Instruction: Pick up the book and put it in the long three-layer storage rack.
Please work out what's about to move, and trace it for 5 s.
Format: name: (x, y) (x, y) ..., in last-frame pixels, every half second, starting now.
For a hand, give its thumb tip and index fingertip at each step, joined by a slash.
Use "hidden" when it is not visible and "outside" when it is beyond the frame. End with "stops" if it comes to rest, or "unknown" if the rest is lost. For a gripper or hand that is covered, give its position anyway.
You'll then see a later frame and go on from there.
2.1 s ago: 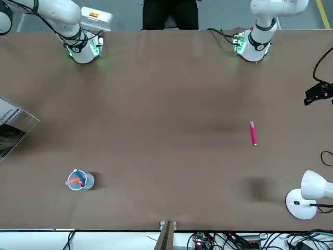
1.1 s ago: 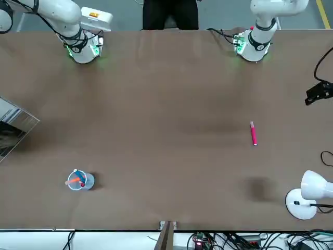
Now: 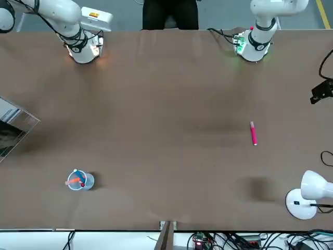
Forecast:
hand on the left: outside outside outside outside outside (172, 2)/(172, 6) (169, 4)/(168, 9) (161, 11)/(156, 16) (156, 15)/(150, 21) stops
hand on the right: outside outside outside outside outside outside (178, 3)/(181, 6) (176, 9)/(180, 12) (175, 12)/(179, 14) stops

